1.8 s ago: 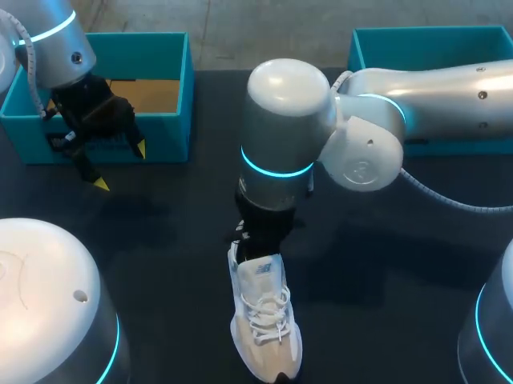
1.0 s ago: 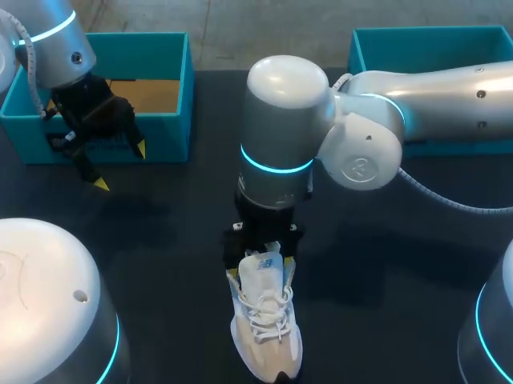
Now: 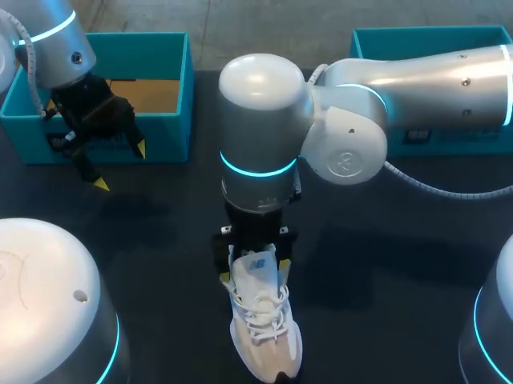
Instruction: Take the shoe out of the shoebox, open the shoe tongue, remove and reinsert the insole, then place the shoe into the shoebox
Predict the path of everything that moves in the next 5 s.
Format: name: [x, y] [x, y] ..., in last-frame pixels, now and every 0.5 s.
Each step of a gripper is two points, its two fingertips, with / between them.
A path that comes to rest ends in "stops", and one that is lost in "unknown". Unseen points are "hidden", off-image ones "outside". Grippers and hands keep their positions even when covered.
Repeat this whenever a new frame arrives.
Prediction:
robot's right gripper: [229, 278]/[274, 267] [228, 280]/[274, 270] [227, 282]/[274, 272] [237, 284]/[286, 275] [240, 304]/[292, 297] [256, 296]/[274, 293] [255, 282]/[267, 280] [251, 285]/[264, 282] [252, 282]/[263, 280] [249, 286]/[260, 284] [244, 269]/[258, 265]

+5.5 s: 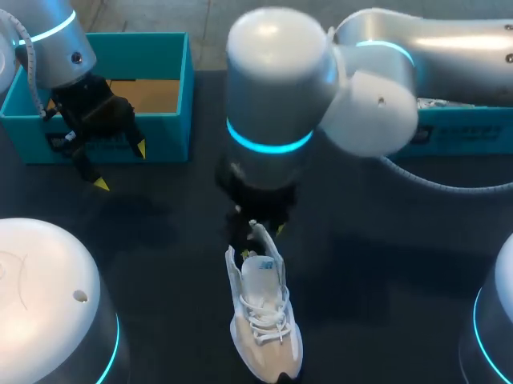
robot's left gripper: [138, 158]/[107, 188] [138, 158]/[107, 188] [124, 151]/[98, 180] [110, 135]/[97, 162] [106, 134]/[107, 158] [76, 122]/[96, 138] [50, 119]/[82, 128] [36, 115]/[72, 120] stops
robot's right gripper: [245, 253]/[270, 235] [240, 248]/[273, 224] [248, 248]/[266, 209] [245, 248]/[252, 203] [248, 244]/[248, 199] [249, 234]/[244, 192] [249, 236]/[242, 196] [255, 236]/[248, 199] [254, 243]/[248, 208] [253, 250]/[247, 214] [252, 242]/[250, 224]

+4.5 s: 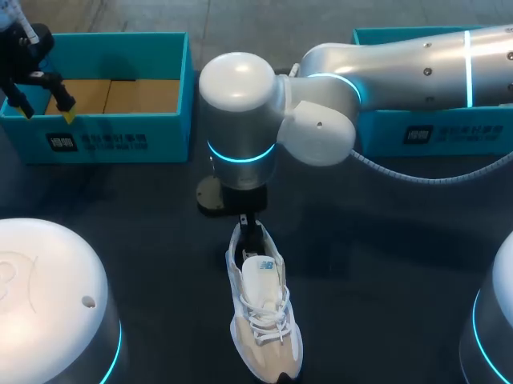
white and beige sneaker: [264, 304] [270, 300] [275, 295] [278, 284] [284, 273] [305, 239] [355, 169] [401, 118] [406, 115] [426, 85] [445, 56]
robot's left gripper: [34, 116]/[70, 120] [34, 116]/[71, 119] [32, 118]/[70, 119] [21, 112]/[62, 111] stops
robot's right gripper: [253, 250]/[247, 214] [252, 242]/[250, 224] [254, 236]/[253, 230] [265, 216]/[265, 210] [270, 209]/[270, 203] [287, 176]/[287, 170] [332, 109]/[330, 103] [373, 63]/[371, 58] [378, 62]/[376, 56] [404, 22]/[402, 17] [427, 6]/[425, 1]

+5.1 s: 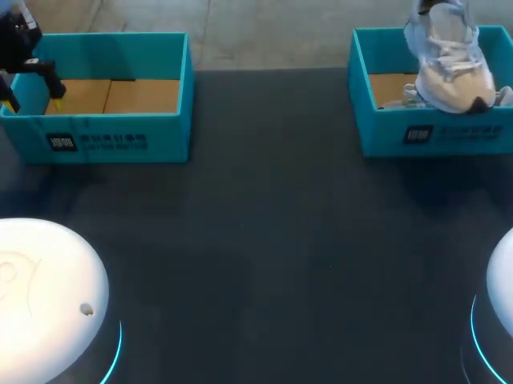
white and beige sneaker: [449, 50] [448, 35] [441, 26] [439, 19] [443, 10] [444, 6] [445, 11] [446, 24] [447, 30] [450, 33] [451, 35]
robot's right gripper: [432, 5]/outside [471, 2]/outside [487, 4]/[492, 1] [492, 6]/[498, 3] outside [511, 0]/outside [509, 10]/outside [506, 31]/outside [510, 34]/outside outside [511, 32]/outside

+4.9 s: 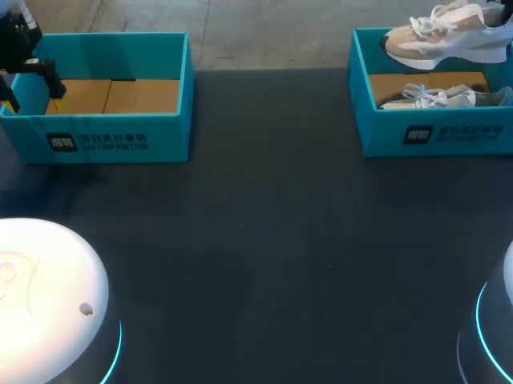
white and beige sneaker: [451, 35] [451, 33] [450, 30] [448, 34] [444, 39] [440, 43] [438, 46] [437, 52] [436, 56] [434, 61] [433, 65]
robot's right gripper: [511, 33]/outside [510, 27]/outside [508, 29]/outside [503, 33]/[509, 32] [500, 39]/[506, 38] [495, 42]/[501, 42] [493, 46]/[499, 46] [493, 52]/[499, 51] [490, 57]/[496, 57] [487, 62]/[493, 61] [487, 67]/[493, 67]

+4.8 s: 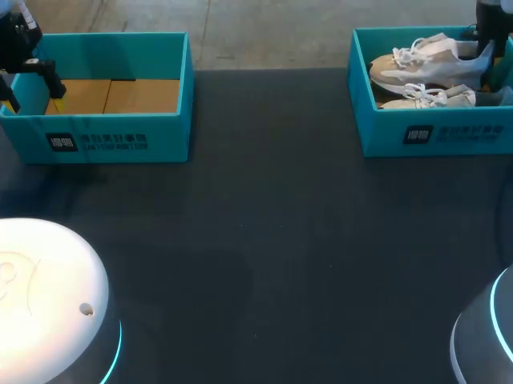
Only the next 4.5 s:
white and beige sneaker: [434, 64] [433, 68] [431, 71] [432, 74] [431, 74] [428, 73] stops
robot's right gripper: [487, 66]/[493, 65] [485, 72]/[491, 71] [483, 75]/[488, 75] [483, 78]/[488, 78] [480, 78]/[486, 78] [478, 77]/[483, 77] [474, 77]/[487, 76] [472, 70]/[489, 69] [457, 51]/[495, 50] [445, 34]/[485, 34]

